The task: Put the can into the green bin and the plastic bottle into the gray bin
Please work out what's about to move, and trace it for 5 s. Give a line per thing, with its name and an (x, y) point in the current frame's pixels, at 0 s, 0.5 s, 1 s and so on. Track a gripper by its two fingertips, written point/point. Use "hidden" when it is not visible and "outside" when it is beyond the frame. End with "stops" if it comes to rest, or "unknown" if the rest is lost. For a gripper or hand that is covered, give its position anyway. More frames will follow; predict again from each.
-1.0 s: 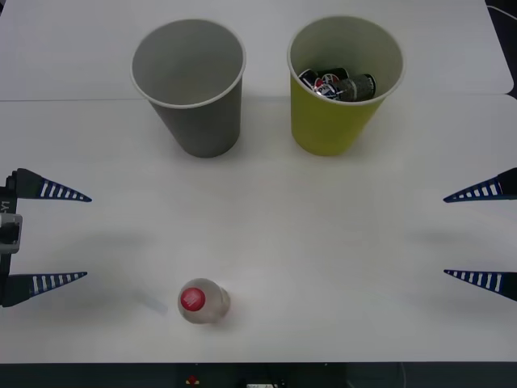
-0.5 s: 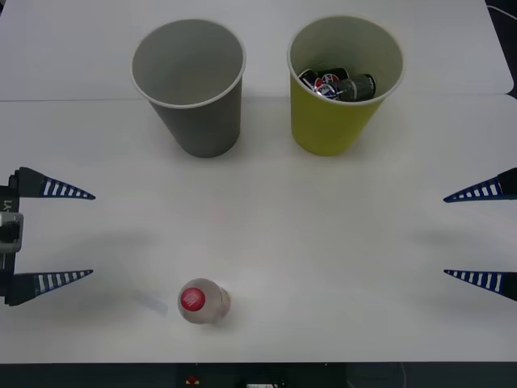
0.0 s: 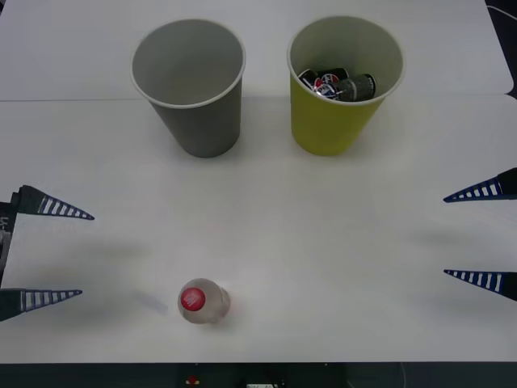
plastic bottle with red cap: (204, 302) (204, 302) (204, 302) (204, 302) (204, 302) (204, 302) (204, 298) (201, 293) (193, 273) (180, 241) (129, 210)
robot's left gripper: (78, 289)/(88, 222) (85, 310)/(102, 246) (115, 321)/(130, 258) (153, 323)/(166, 262) (189, 329)/(199, 268) (211, 332)/(220, 271) (216, 317)/(221, 283) (217, 306)/(219, 292) (204, 287)/(207, 273) (192, 255)/(194, 242) (141, 227)/(140, 214)

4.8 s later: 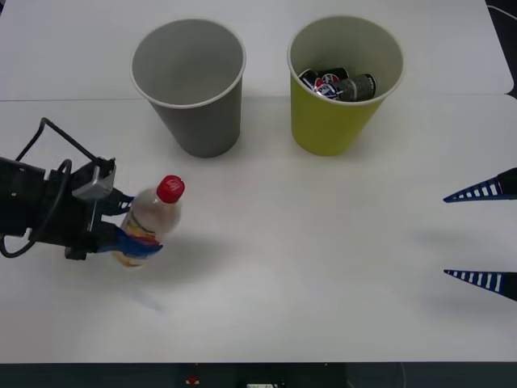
plastic bottle with red cap: (147, 224) (102, 189) (59, 142) (83, 86) (114, 36) (160, 10) (170, 12) (182, 46) (192, 107) stops
robot's left gripper: (162, 238)/(162, 225) (118, 206)/(116, 195) (78, 160)/(73, 150) (75, 98)/(68, 88) (129, 47)/(121, 38) (172, 19)/(163, 11) (183, 20)/(175, 12) (190, 35)/(165, 8) (175, 50)/(152, 15) (136, 88)/(124, 40) (113, 146)/(110, 91)

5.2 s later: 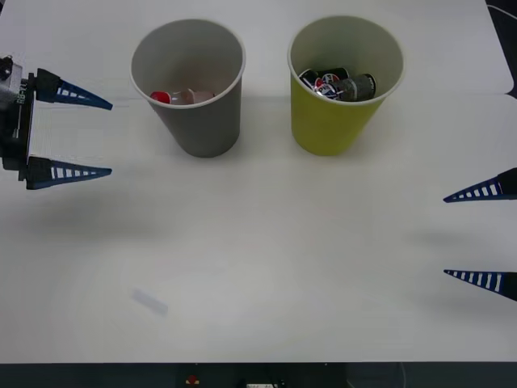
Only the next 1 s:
robot's left gripper: (106, 170)/(106, 111) (82, 220)/(90, 156) (68, 249)/(81, 182)

